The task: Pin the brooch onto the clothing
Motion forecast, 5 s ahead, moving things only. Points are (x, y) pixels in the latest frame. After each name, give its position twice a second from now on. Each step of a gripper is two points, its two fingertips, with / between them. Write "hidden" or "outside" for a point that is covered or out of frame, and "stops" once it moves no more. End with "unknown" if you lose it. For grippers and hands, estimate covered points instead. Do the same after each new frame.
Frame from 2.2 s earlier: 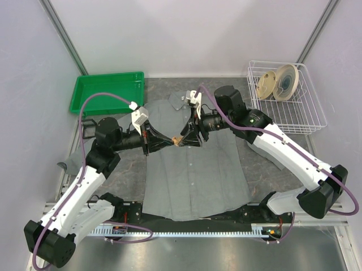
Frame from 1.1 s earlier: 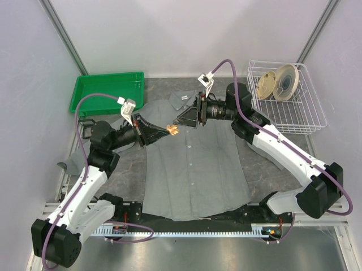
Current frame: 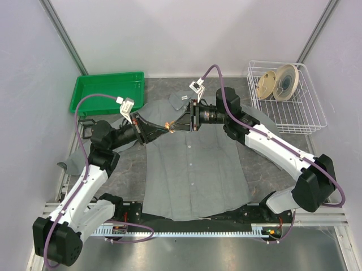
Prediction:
orange brooch: (170, 128) (170, 128) (170, 129) (169, 127) (168, 119) hidden (164, 131) (166, 133) (166, 133) (166, 133) (168, 136)
robot's left gripper: (168, 129)/(168, 129) (168, 130)/(168, 130) (167, 130)/(167, 130) (167, 130)/(167, 130) (164, 121)/(164, 121) (150, 123)/(150, 123) (160, 133)/(160, 133) (162, 135)/(162, 135) (162, 135)/(162, 135) stops
robot's right gripper: (170, 128)/(172, 126) (170, 127)/(172, 125) (170, 127)/(171, 126) (169, 131)/(172, 126) (178, 121)/(184, 111) (180, 121)/(186, 113) (175, 128)/(180, 119) (169, 140)/(171, 131) (173, 136)/(174, 132) (173, 134)/(173, 134) (173, 136)/(173, 136)

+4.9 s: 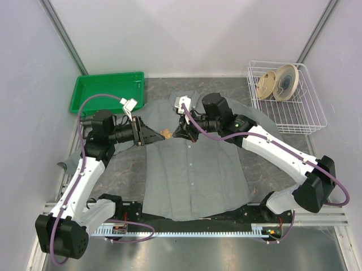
orange brooch: (166, 134) (180, 151) (203, 161) (203, 161) (203, 161) hidden (204, 159) hidden hidden hidden (205, 158)
robot's left gripper: (161, 136)/(164, 137) (162, 135)/(164, 137) (160, 141)/(164, 144) (159, 143)/(163, 146) (159, 143)/(163, 146) (159, 143)/(163, 146) stops
robot's right gripper: (173, 135)/(173, 135) (171, 138)/(171, 138) (180, 146)/(181, 138) (205, 166)/(208, 154) (198, 168)/(201, 155) (201, 164)/(202, 160) (199, 156)/(199, 156) (202, 165)/(204, 155) (205, 168)/(206, 158) (204, 162)/(204, 162) (201, 143)/(201, 143)

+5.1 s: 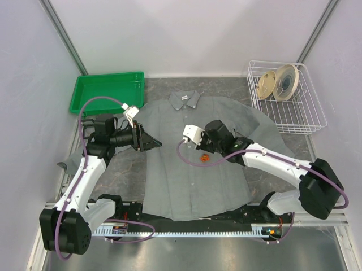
orange brooch: (205, 158) hidden (205, 158) (204, 157) (204, 156) hidden (176, 148) (171, 155) (170, 161) (169, 160) (167, 156)
robot's left gripper: (157, 141)/(161, 143) (156, 140)/(161, 142) (156, 143)/(161, 145) (156, 143)/(161, 145) (156, 143)/(161, 145) (156, 142)/(160, 145) (157, 138)/(160, 148) (167, 148)/(168, 164) (169, 149)/(169, 161) (170, 154)/(169, 163) (170, 159)/(170, 160)
robot's right gripper: (201, 142)/(201, 142) (210, 169)/(211, 159) (208, 165)/(209, 157) (209, 164)/(210, 157) (208, 159)/(208, 159) (195, 142)/(195, 142) (181, 151)/(181, 151) (176, 155)/(176, 155) (175, 160)/(175, 160) stops

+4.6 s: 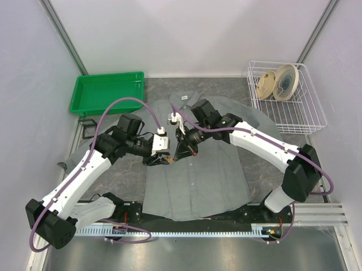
orange brooch: (169, 160) (166, 154) (160, 146) (157, 139) (157, 138) (157, 139) (157, 140) (157, 142) (157, 143) (157, 141) (157, 136)
robot's left gripper: (170, 155)/(169, 163) (170, 158)/(170, 158) (158, 139)/(158, 139) (156, 136)/(156, 136) (157, 137)/(157, 137) (157, 138)/(157, 138) (157, 138)/(157, 138) (158, 141)/(159, 141) (160, 143)/(160, 143) (158, 140)/(158, 140) (159, 133)/(160, 133)
robot's right gripper: (174, 159)/(174, 159) (173, 158)/(174, 156) (181, 138)/(187, 128) (179, 138)/(184, 127) (166, 149)/(168, 134) (165, 143)/(165, 136) (164, 140)/(164, 140) (164, 141)/(164, 141) (163, 142)/(163, 142) (177, 132)/(183, 119) (181, 146)/(186, 137)

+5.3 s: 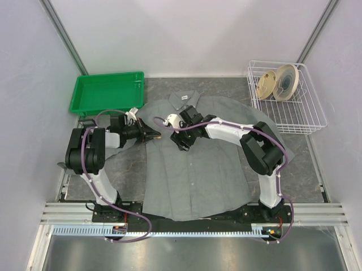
orange brooch: (158, 137) (155, 149) (154, 150) (152, 139) (151, 141) (150, 141) (150, 141) (150, 141) (150, 141) (152, 140) (155, 138)
grey button-up shirt: (189, 151) (190, 154) (191, 162) stops
robot's left gripper: (160, 134)/(160, 134) (158, 147)/(158, 147) (157, 147)/(157, 147) (155, 136)/(155, 136) (153, 138)/(153, 138) (153, 138)/(153, 138) (153, 139)/(154, 139) (154, 139)/(154, 139) (154, 139)/(154, 139) (154, 138)/(154, 138) (157, 137)/(157, 137)
robot's right gripper: (180, 149)/(184, 140) (183, 155)/(186, 145) (185, 163)/(187, 153) (167, 119)/(173, 116) (161, 131)/(167, 129) (166, 127)/(171, 125) (166, 133)/(171, 131) (169, 133)/(169, 133) (169, 130)/(173, 129) stops

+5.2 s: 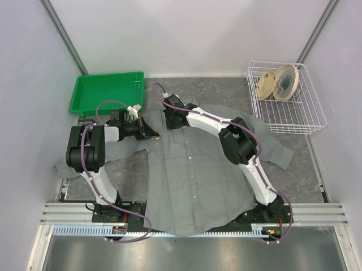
robot's left gripper: (158, 135)/(159, 135) (160, 133)/(160, 133) (163, 134)/(164, 134) (163, 133)/(164, 133) (164, 133)/(164, 133) (162, 132)/(162, 132) (163, 133)/(163, 133) (165, 134)/(165, 134) stops

